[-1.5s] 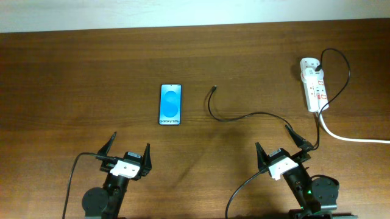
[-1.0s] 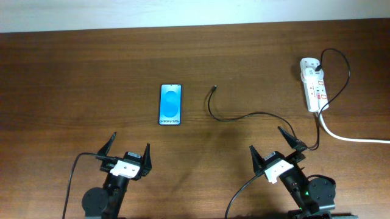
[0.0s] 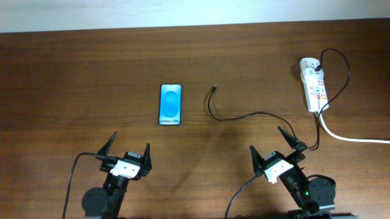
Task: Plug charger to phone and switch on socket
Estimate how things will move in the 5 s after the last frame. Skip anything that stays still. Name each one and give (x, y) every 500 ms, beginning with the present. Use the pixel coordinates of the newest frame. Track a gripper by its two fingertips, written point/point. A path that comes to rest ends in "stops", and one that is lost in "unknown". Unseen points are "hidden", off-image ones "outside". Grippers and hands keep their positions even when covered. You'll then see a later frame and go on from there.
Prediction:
blue-screen Galaxy phone: (170, 105) (170, 105) (170, 105) (170, 105) (170, 105) (170, 105) (169, 99) (169, 90) (168, 81) (171, 79) (176, 81)
robot's left gripper: (115, 134)/(147, 144) (115, 134)/(147, 144) (106, 131)/(140, 136) (114, 85)/(144, 94) (156, 63)/(181, 69) (157, 100)/(183, 97) (156, 102)/(182, 100) (160, 106)/(182, 105) (157, 87)/(178, 85) (163, 80)/(179, 67) (167, 92)/(182, 74)

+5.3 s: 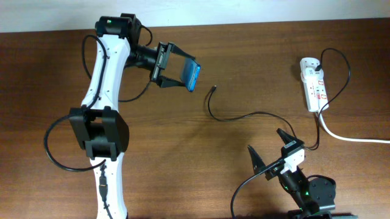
blue-screen Galaxy phone: (190, 74) (173, 83) (185, 93) (196, 95) (203, 100) (234, 89) (254, 67) (242, 52) (217, 46) (183, 45) (153, 45)
robot's left gripper: (186, 82)/(193, 58) (174, 91)/(184, 70) (176, 101)/(188, 83) (197, 106)/(210, 87) (197, 106)/(210, 87) (205, 92)/(205, 92) (230, 53)/(234, 41) (229, 47)/(234, 39) (235, 24)/(235, 23) (191, 31)/(191, 31) (148, 35)/(148, 34)
robot's right gripper: (250, 146)/(278, 131) (238, 116)/(258, 103) (200, 96)/(214, 103) (202, 99)/(210, 103) (203, 96)/(208, 99) (214, 100)/(215, 100) (262, 51)/(262, 51) (236, 50)/(236, 51) (234, 41)/(234, 42) (222, 78)/(230, 88) (214, 81)/(224, 87)

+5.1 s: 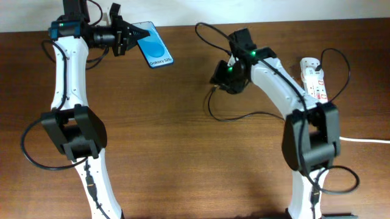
blue-screen Galaxy phone: (153, 45) (154, 47) (162, 49) (176, 50) (173, 48) (174, 50) (178, 51) (178, 52) (177, 52) (178, 52) (181, 53)
black charging cable plug: (214, 89) (211, 82) (198, 83) (175, 92) (183, 79) (184, 81) (184, 82) stops
robot's left gripper: (148, 35)/(148, 34) (151, 37)/(151, 36) (160, 35)/(160, 35) (176, 36)/(176, 36) (172, 35)/(172, 35) (174, 38)/(174, 37) (178, 38)/(178, 38) (178, 39)/(178, 38) (175, 38)/(175, 38) (175, 39)/(175, 38) (181, 40)/(181, 40)
robot's right gripper: (212, 80)/(221, 86) (209, 89)/(213, 92) (208, 93)/(209, 93) (175, 101)/(176, 101) (185, 89)/(185, 89) (184, 91)/(185, 91) (186, 92)/(186, 92) (186, 89)/(187, 89) (187, 92)/(188, 92) stops

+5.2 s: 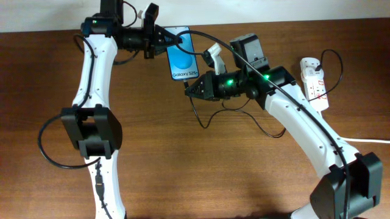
blue-screen Galaxy phone: (182, 53) (181, 53) (180, 52) (180, 52) (181, 53) (182, 53) (182, 52) (182, 51) (185, 67) (183, 89) (183, 98)
black charging cable plug: (186, 84) (187, 83) (188, 82) (188, 82) (188, 82) (188, 82) (188, 81) (188, 81) (188, 97) (183, 116) (183, 121)
robot's left gripper: (180, 41)/(181, 40) (180, 40)/(180, 40) (179, 40)/(179, 40) (179, 40)/(179, 40) (181, 41)/(181, 40) (182, 41)/(182, 40) (182, 40)/(182, 40) (183, 39)/(183, 39) (190, 45)/(191, 45) (186, 79)/(186, 78) (182, 90)/(190, 85)
robot's right gripper: (188, 93)/(188, 93) (188, 93)/(188, 93) (190, 91)/(190, 91) (190, 91)/(190, 91) (190, 91)/(190, 91) (190, 92)/(190, 92) (189, 90)/(189, 90) (189, 87)/(189, 88) (202, 77)/(210, 81) (225, 88)/(240, 94) (223, 94)/(240, 99)

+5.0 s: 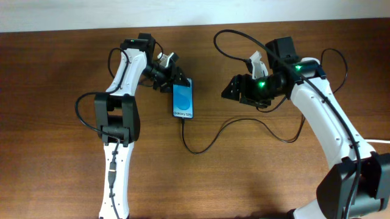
robot's left gripper: (182, 90)/(190, 85) (160, 90)/(182, 82) (120, 43)/(148, 36) stops
robot's right gripper: (223, 94)/(240, 99) (225, 97)/(243, 102) (285, 98)/(308, 108) (300, 103)/(330, 116) (373, 78)/outside outside (339, 73)/(359, 91) (326, 77)/(347, 93) (327, 78)/(349, 94) (325, 78)/(347, 94) (325, 82)/(346, 98)

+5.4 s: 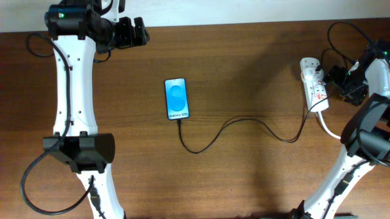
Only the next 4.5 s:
robot's right gripper: (325, 81)/(346, 97) (325, 78)/(346, 93) (325, 79)/(345, 95) (317, 83)/(336, 100) (371, 73)/outside (329, 74)/(366, 86) (321, 78)/(358, 88) (321, 78)/(359, 88) (327, 64)/(370, 70) (288, 109)/(327, 104)

